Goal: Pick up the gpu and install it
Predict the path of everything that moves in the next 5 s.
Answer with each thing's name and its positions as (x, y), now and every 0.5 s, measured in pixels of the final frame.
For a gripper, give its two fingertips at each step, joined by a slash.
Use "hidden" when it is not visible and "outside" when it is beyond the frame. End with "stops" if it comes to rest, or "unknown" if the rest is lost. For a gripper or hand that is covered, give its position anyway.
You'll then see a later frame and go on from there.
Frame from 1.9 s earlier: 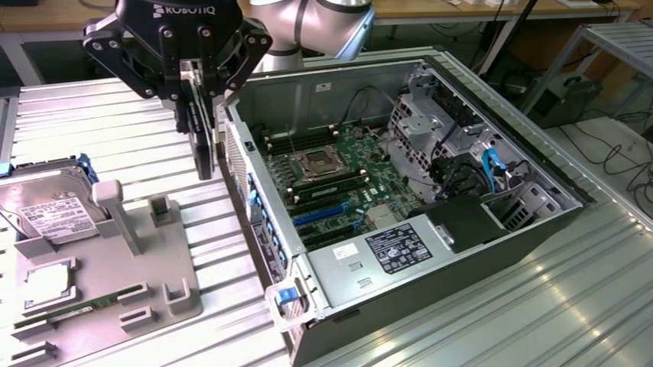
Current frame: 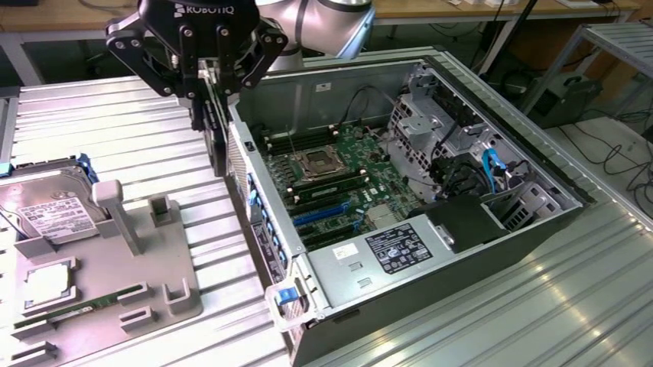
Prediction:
graphics card with black fan: (214, 120) (217, 120) (220, 119) (225, 119) (229, 118) (233, 118) (236, 117) (240, 116) (243, 116) (247, 116) (251, 115)
gripper: (222, 121)/(203, 124) (225, 121)/(207, 123) (229, 120)/(210, 123) (232, 120)/(214, 122) (236, 119)/(218, 122) (240, 119)/(222, 121) (243, 119)/(225, 121) (246, 118)/(228, 121) (249, 118)/(231, 120) (252, 118)/(235, 120) (257, 117)/(240, 120)

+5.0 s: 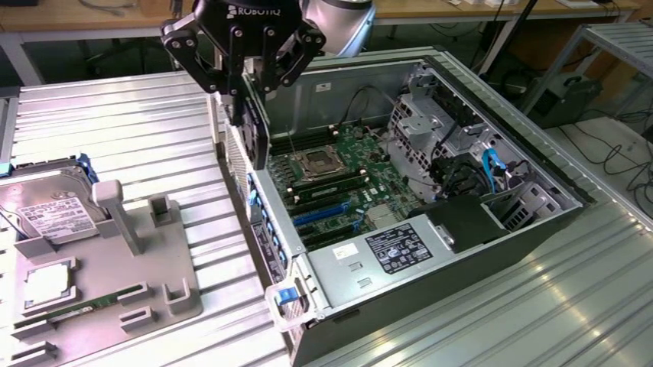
graphics card with black fan: (251, 115) (253, 115) (255, 115) (257, 115) (259, 115) (262, 116) (264, 116) (265, 117) stops
gripper: (257, 117)/(240, 120) (259, 117)/(242, 120) (261, 117)/(244, 120) (262, 118)/(245, 120) (265, 117)/(248, 120) (267, 118)/(250, 120) (268, 118)/(252, 120) (270, 119)/(254, 121) stops

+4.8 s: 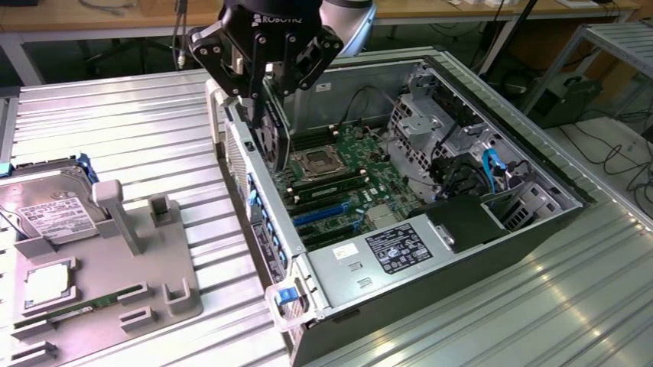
graphics card with black fan: (269, 117) (272, 117) (274, 118) (276, 118) (279, 118) (281, 118) (288, 118) (296, 118) (302, 117) (308, 117) (316, 117)
gripper: (274, 119)/(258, 122) (276, 120)/(260, 122) (278, 120)/(262, 122) (281, 120)/(265, 122) (283, 120)/(267, 122) (285, 120)/(269, 122) (292, 120)/(277, 122) (300, 120)/(285, 122) (305, 120)/(290, 122) (310, 120)/(296, 122) (318, 119)/(304, 121)

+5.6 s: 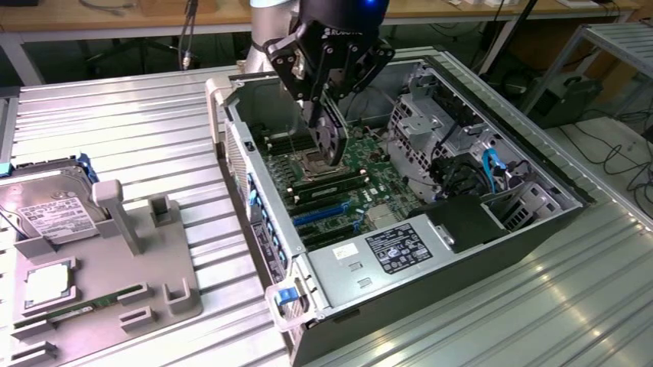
graphics card with black fan: (323, 117) (330, 117) (337, 117) (344, 117) (351, 116) (359, 116) (370, 115) (375, 115) stops
gripper: (326, 119)/(312, 122) (333, 120)/(319, 122) (339, 120)/(325, 122) (346, 119)/(333, 122) (354, 119)/(341, 121) (360, 119)/(347, 121) (373, 117)/(361, 120) (382, 116)/(370, 119) stops

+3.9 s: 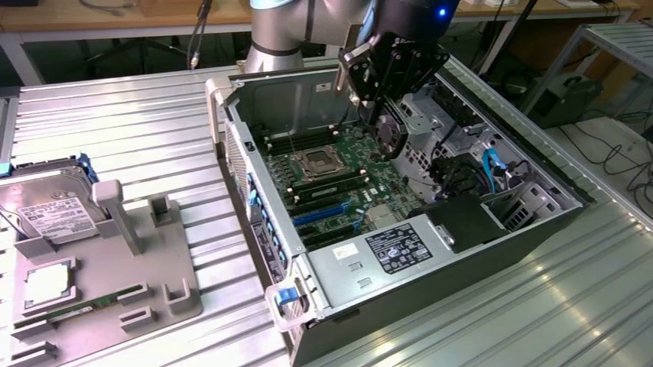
graphics card with black fan: (379, 114) (378, 114) (376, 113) (375, 113) (374, 112) (364, 109) stops

